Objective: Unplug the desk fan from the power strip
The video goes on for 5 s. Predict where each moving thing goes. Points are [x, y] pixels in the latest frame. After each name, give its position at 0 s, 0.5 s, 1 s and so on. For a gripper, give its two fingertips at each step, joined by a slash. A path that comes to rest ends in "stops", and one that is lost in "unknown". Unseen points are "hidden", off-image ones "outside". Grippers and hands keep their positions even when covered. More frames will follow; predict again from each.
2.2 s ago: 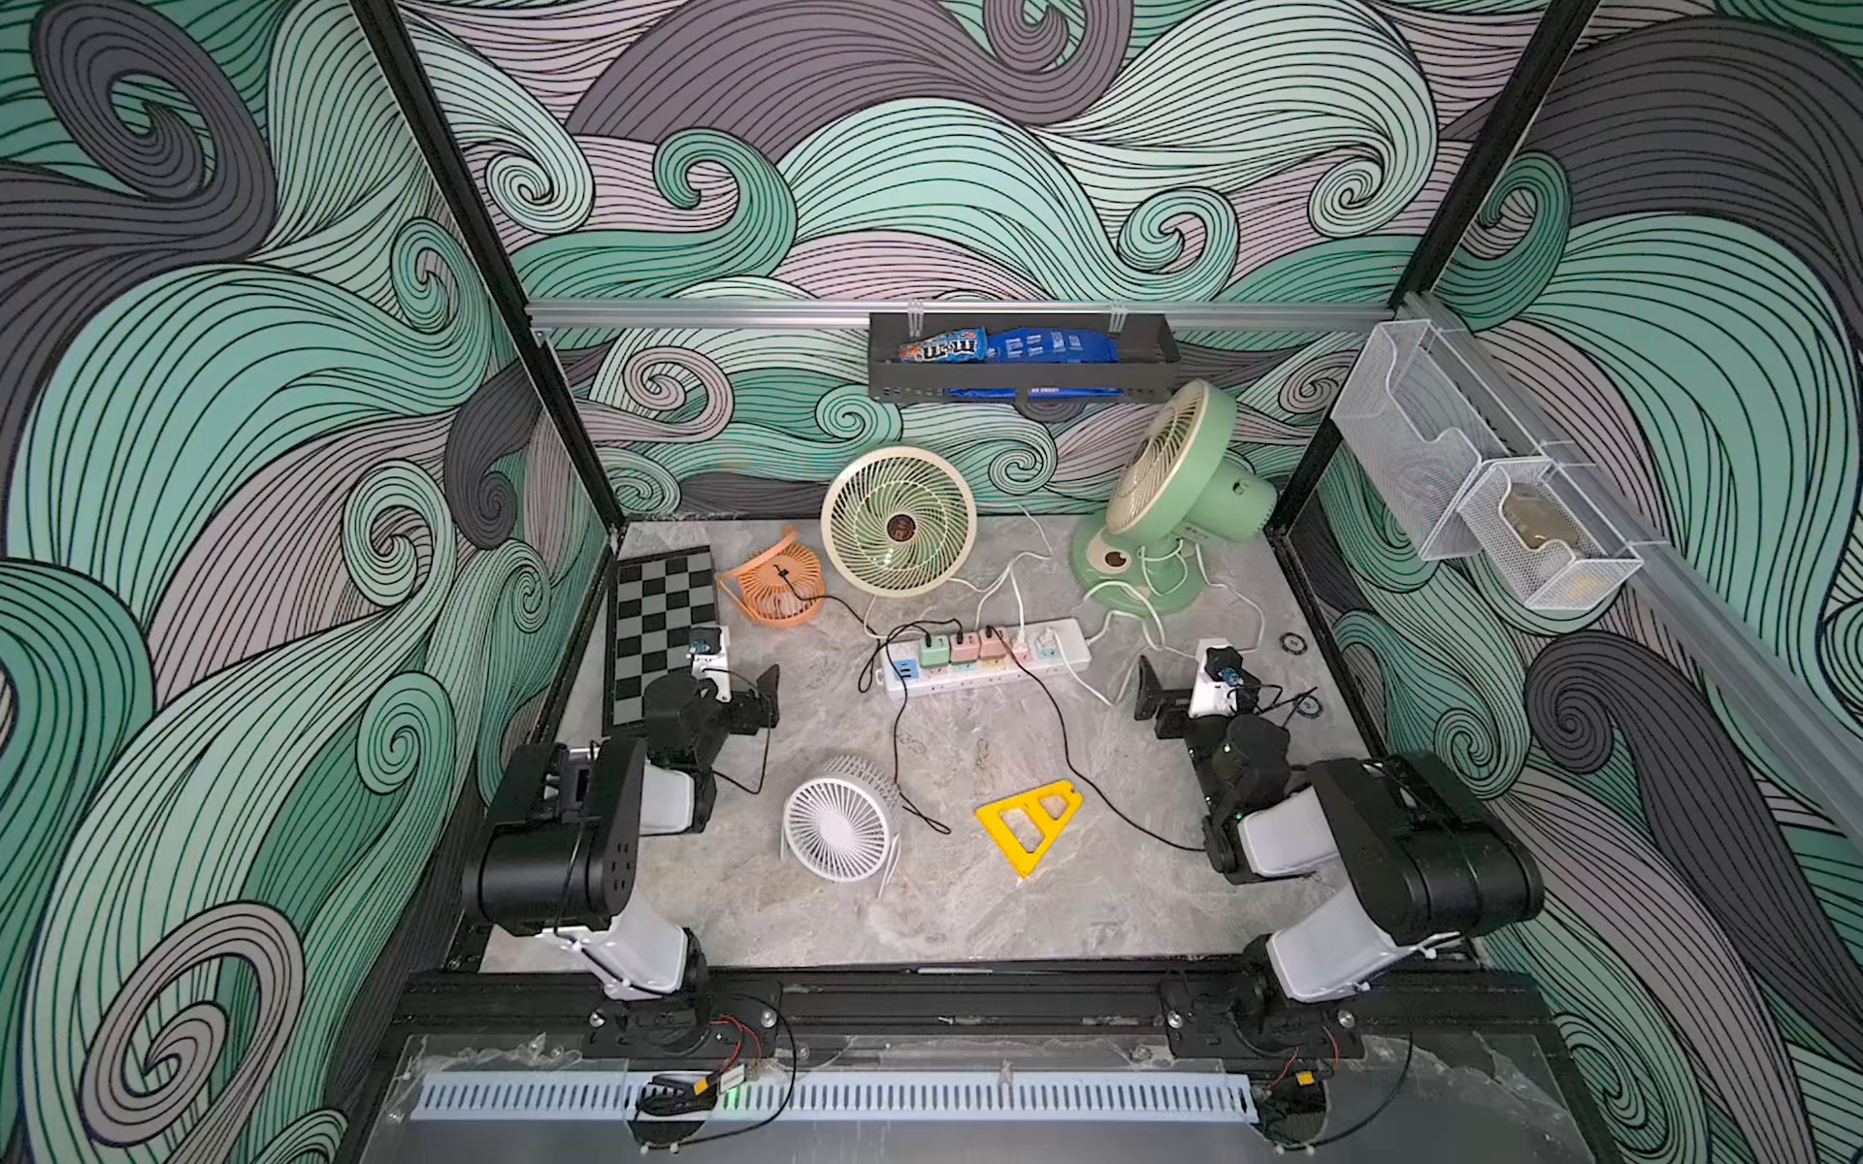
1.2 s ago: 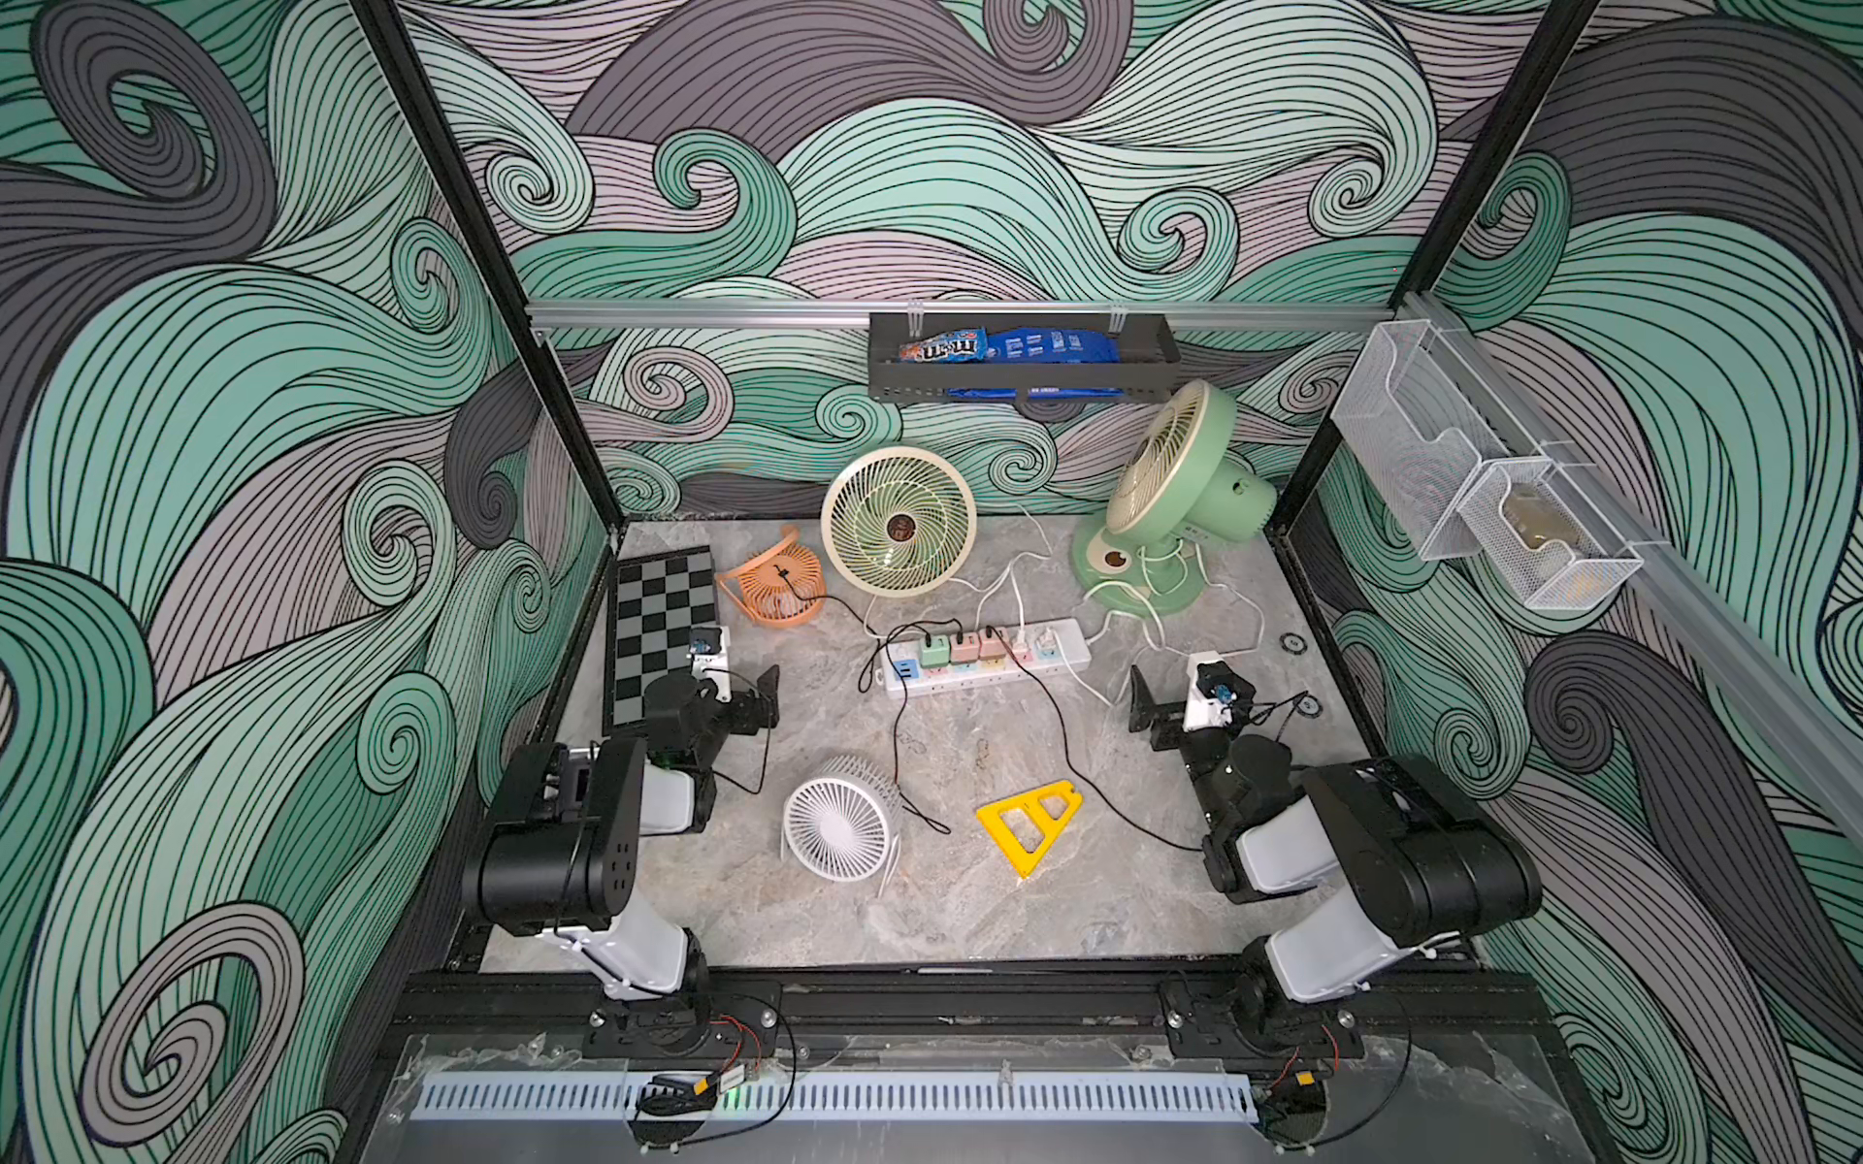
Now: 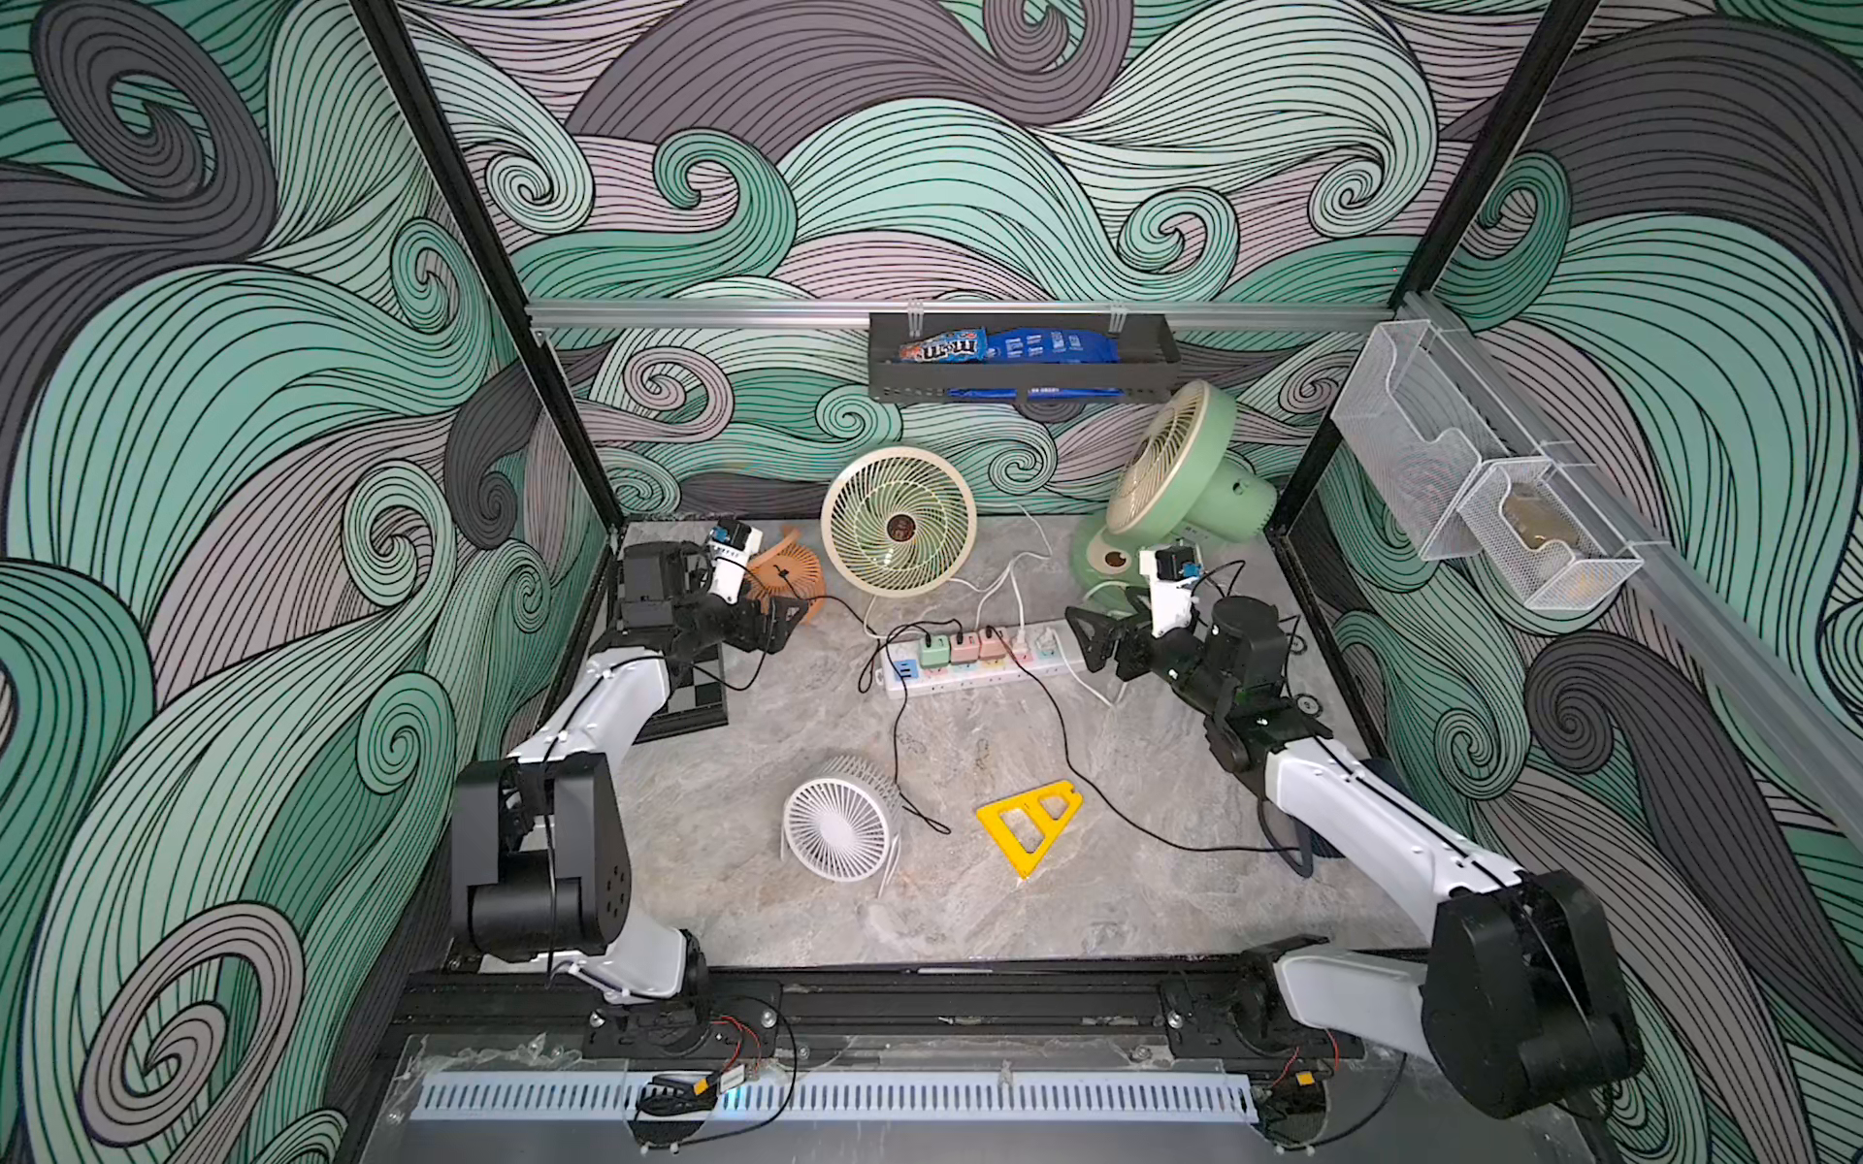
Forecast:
robot's left gripper: [750, 588]/[803, 608] [803, 605]/[836, 642] [868, 623]/[889, 666] [889, 628]/[910, 672] [906, 628]/[927, 669] [918, 631]/[937, 668] [924, 636]/[939, 669] stops
robot's right gripper: [1071, 609]/[1127, 591] [1000, 656]/[1025, 648] [957, 680]/[959, 679] [959, 682]/[959, 682] [948, 677]/[949, 676] stops

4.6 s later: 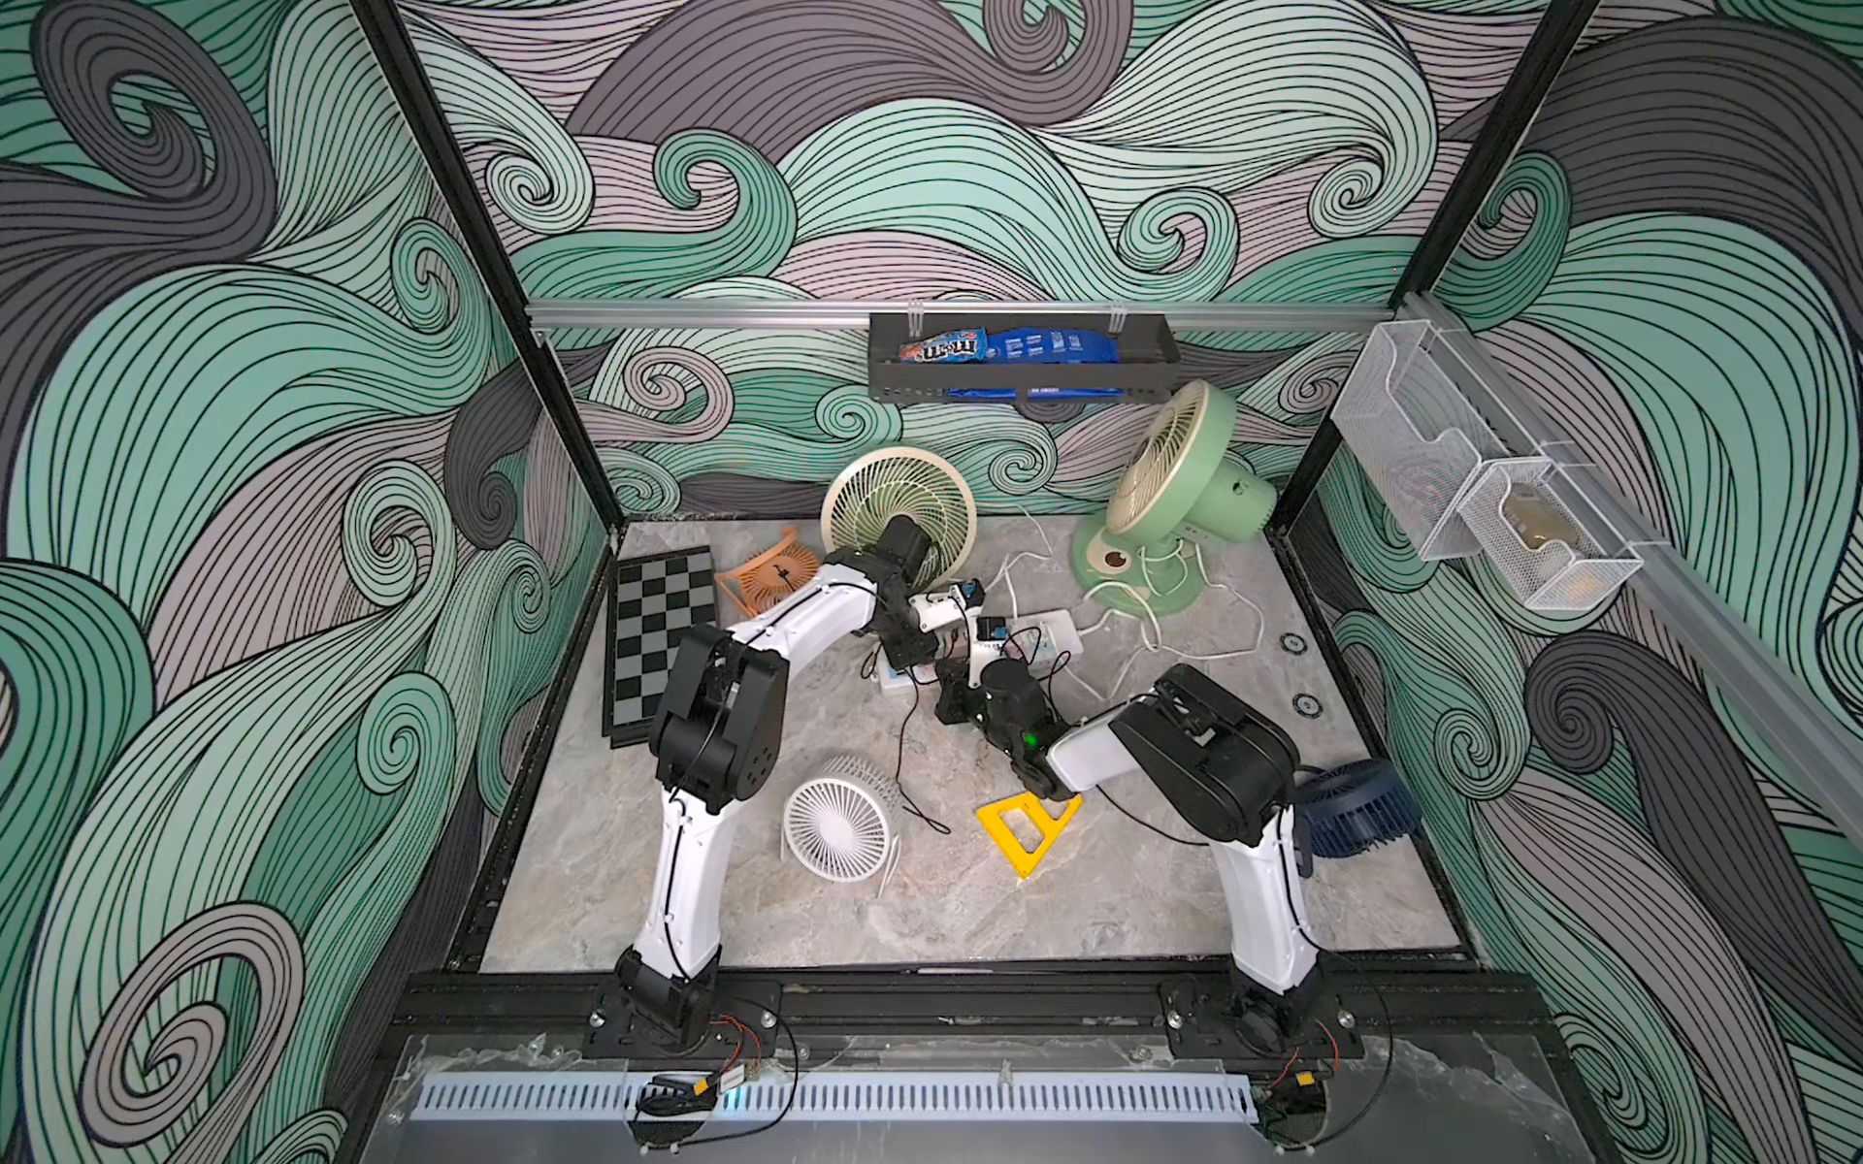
white power strip: [978, 649] [978, 649] [978, 649] [978, 652] [978, 652] [978, 652] [978, 652] [967, 668] [958, 681] stops
green plug adapter: hidden hidden hidden [931, 649] [931, 649] [931, 649] [931, 651] [927, 678] [923, 700] [923, 709] [928, 733]
pink plug adapter: [955, 643] [955, 643] [955, 643] [955, 643] [955, 643] [955, 643] [955, 645] [947, 662] [940, 675] stops
robot's left gripper: [925, 647]/[931, 660] [925, 646]/[930, 659] [924, 647]/[930, 660] [923, 651]/[928, 663] [923, 646]/[928, 659] [925, 642]/[930, 655] [924, 643]/[929, 656] [921, 683]/[923, 696] [920, 702]/[922, 713] [916, 695]/[921, 716] [900, 661]/[912, 695]

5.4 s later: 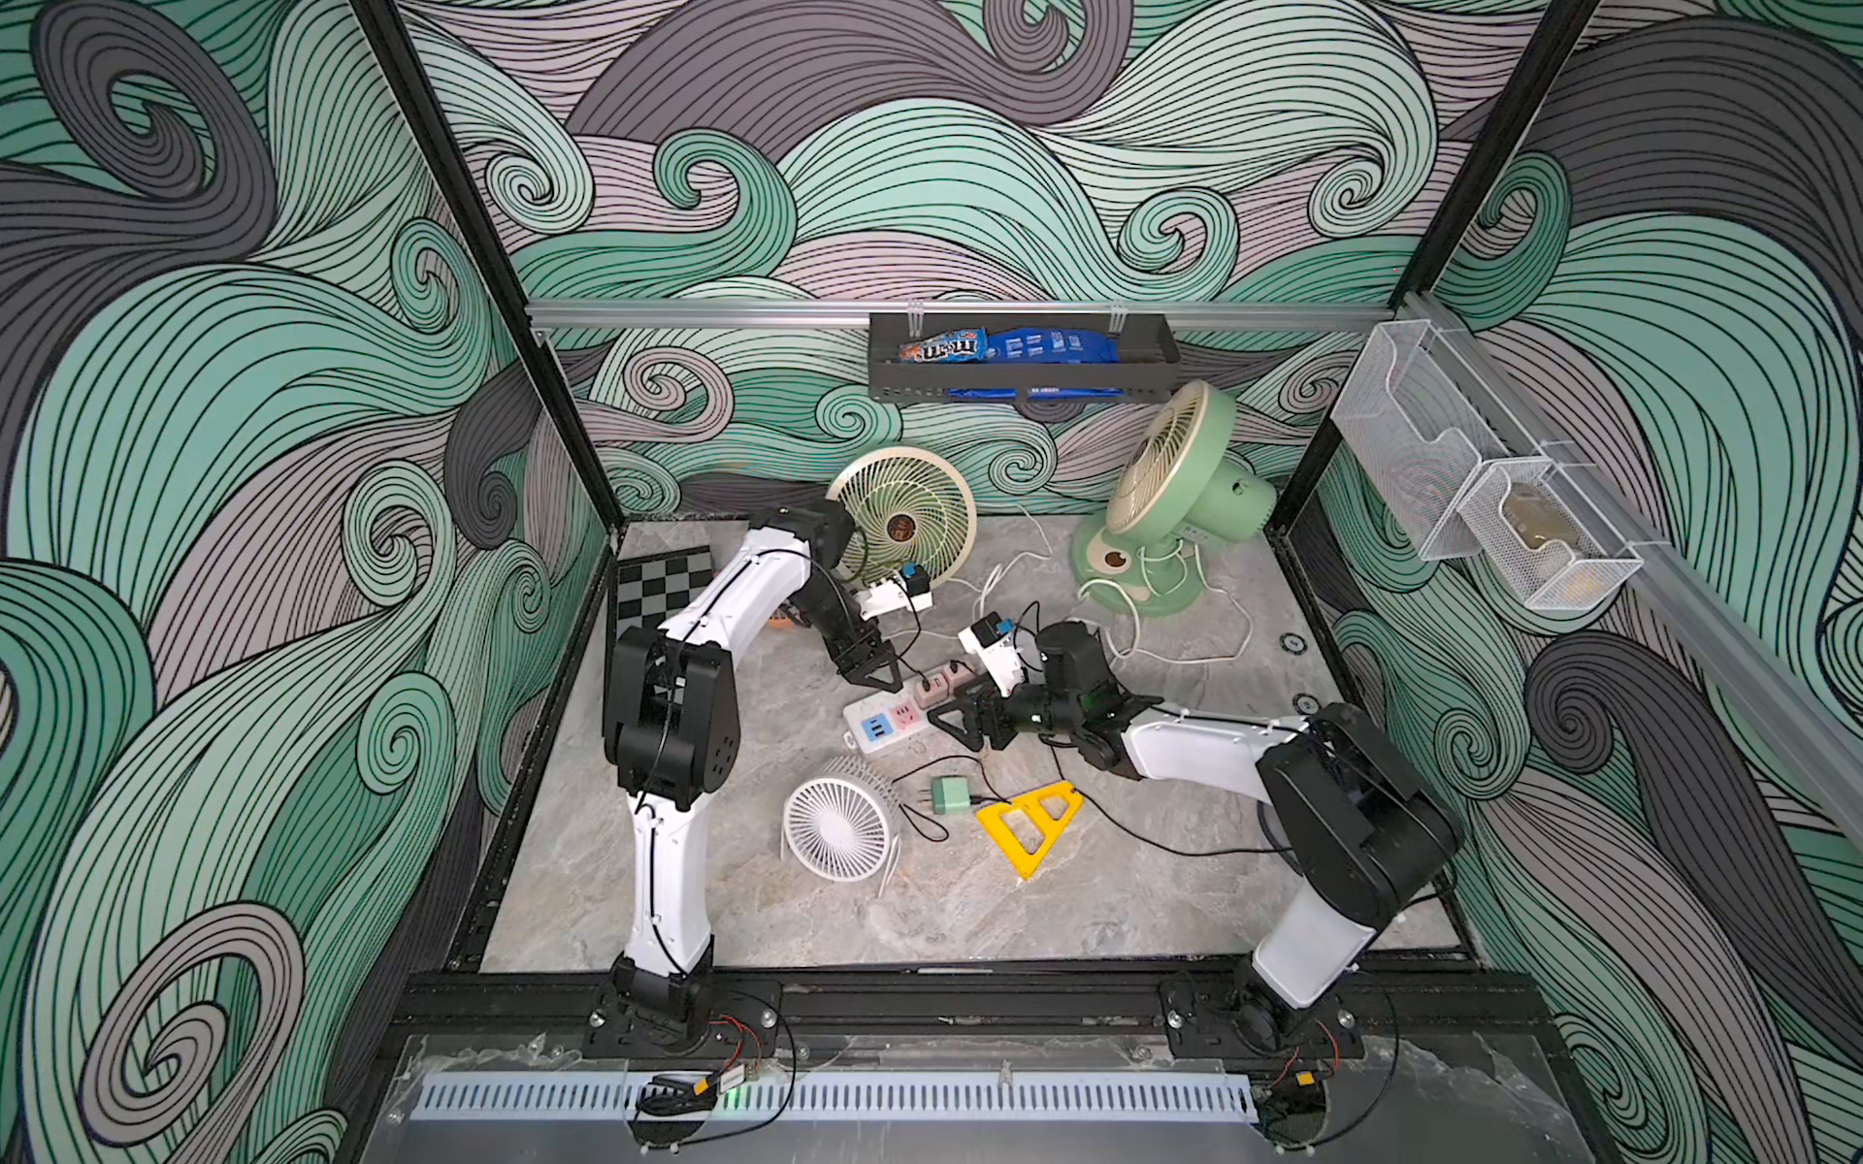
green plug adapter: [949, 794] [949, 794] [945, 806] [940, 823] stops
robot's left gripper: [882, 655]/[897, 687] [865, 636]/[889, 677] [836, 631]/[862, 680] [819, 610]/[846, 663] [842, 633]/[855, 690] [865, 654]/[874, 707] [891, 658]/[903, 706] [911, 669]/[926, 702] [921, 676]/[932, 697] stops
robot's right gripper: [930, 714]/[955, 693] [934, 766]/[966, 742] [932, 791]/[959, 777] [933, 824]/[951, 814] [950, 730]/[967, 725] [951, 692]/[954, 692] stops

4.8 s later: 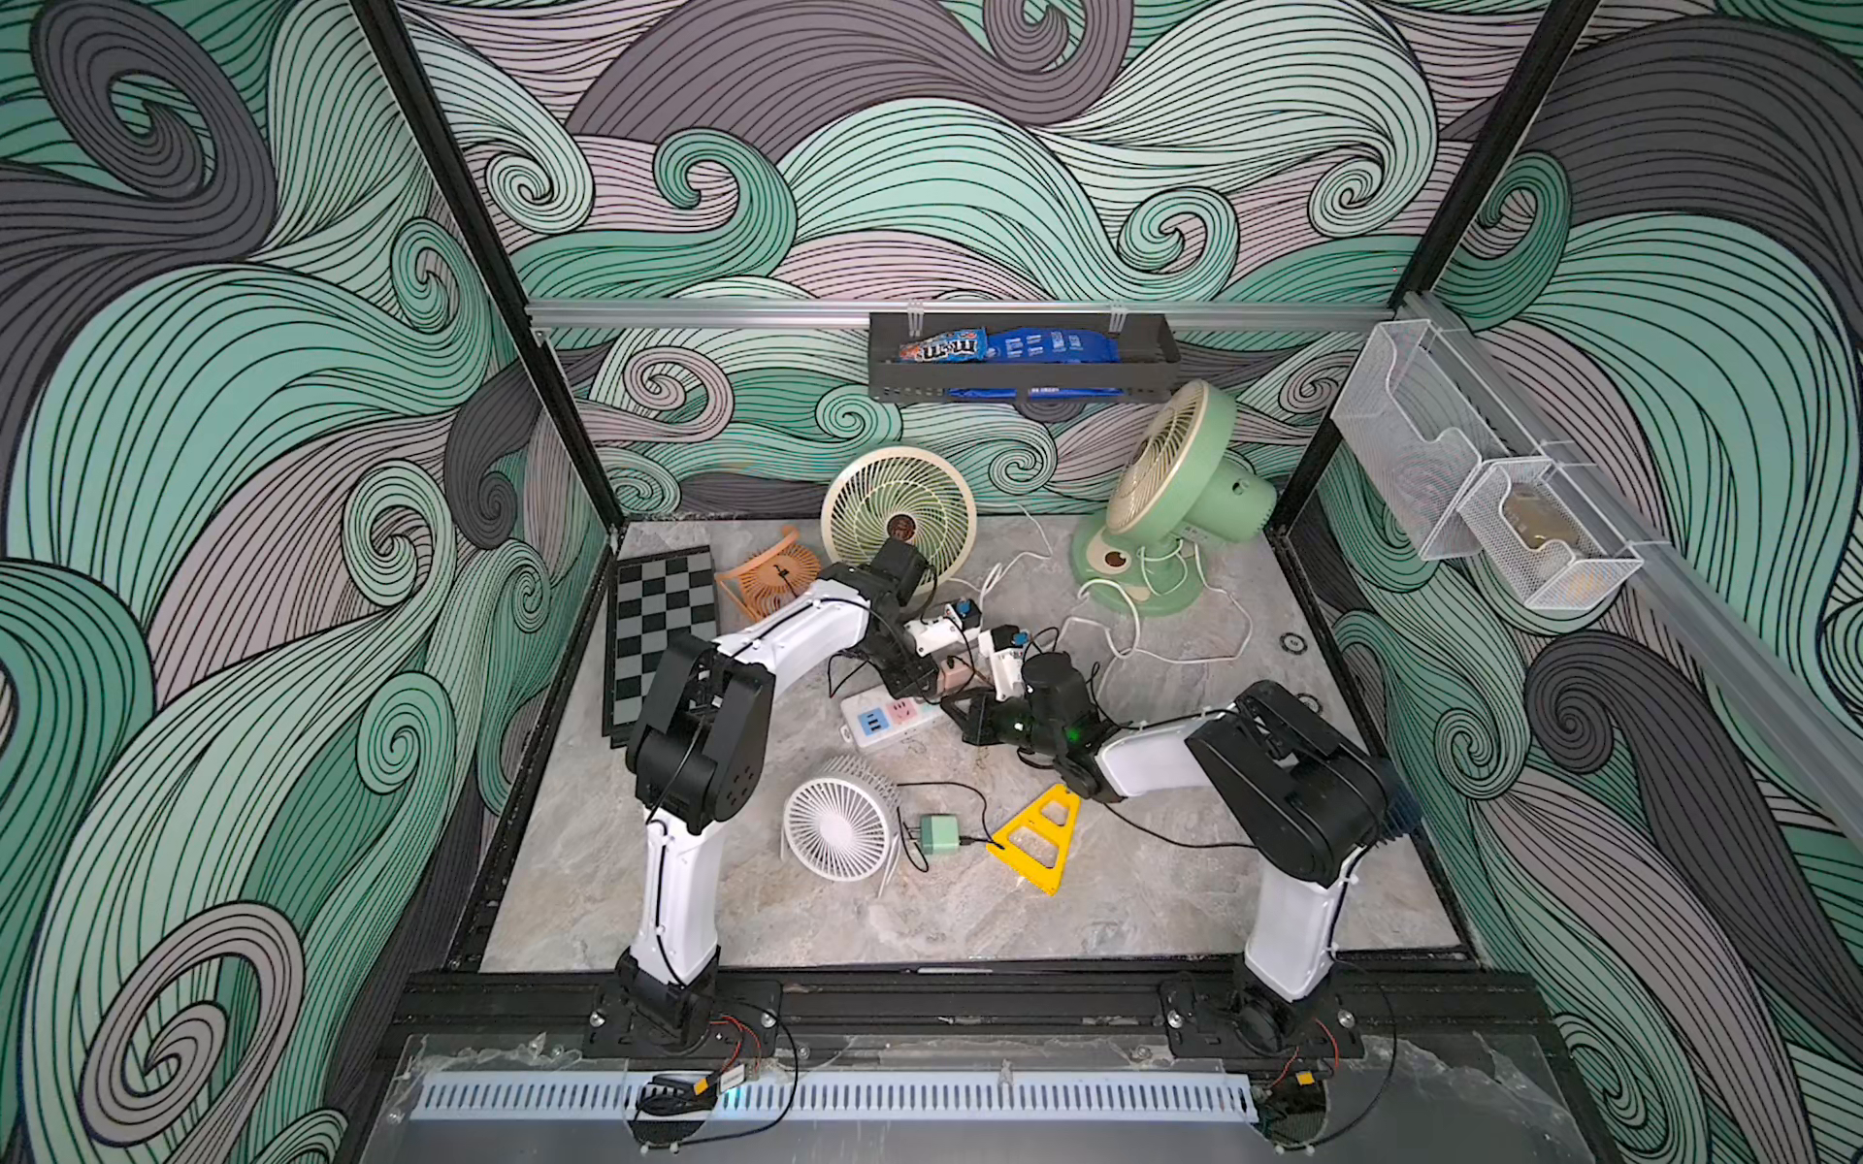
robot's left gripper: [924, 679]/[931, 693] [923, 679]/[930, 692] [922, 679]/[929, 693] [923, 681]/[930, 696] [922, 680]/[930, 694] [921, 680]/[928, 694] [920, 679]/[926, 695] [913, 671]/[921, 686] [908, 652]/[916, 666] [845, 576]/[856, 587] [793, 592]/[804, 602]

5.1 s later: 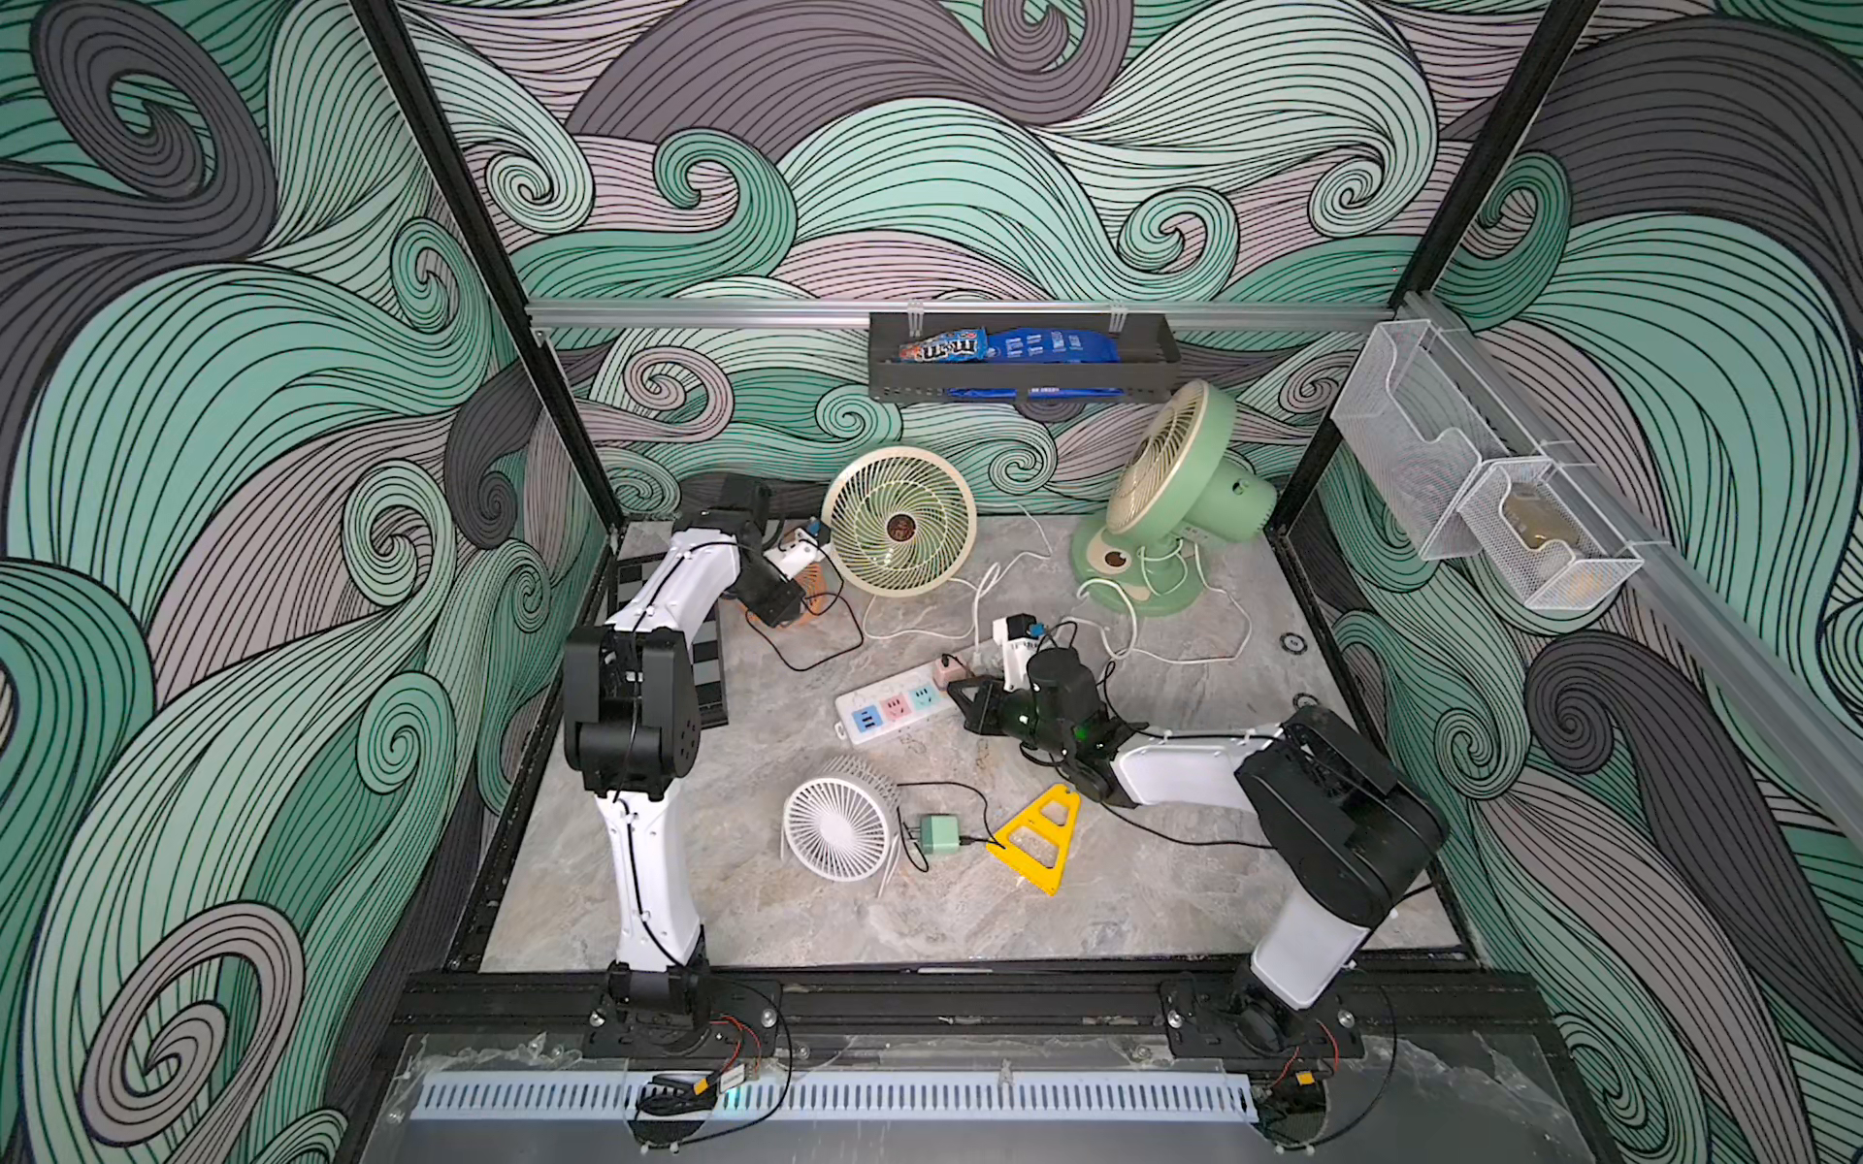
robot's left gripper: [785, 604]/[796, 615] [773, 627]/[784, 638] [770, 631]/[781, 642] [772, 619]/[790, 636] [795, 597]/[817, 615] [863, 603]/[882, 625] [903, 626]/[922, 651] [917, 644]/[936, 671] [925, 656]/[943, 682] [939, 671]/[951, 690] [940, 672]/[948, 684]
robot's right gripper: [951, 686]/[952, 686] [957, 690]/[960, 690] [961, 679]/[969, 681] [980, 659]/[989, 660] [985, 663]/[993, 664] [981, 679]/[985, 679] [986, 685]/[989, 686] [990, 681]/[993, 681] [975, 689]/[977, 689] stops

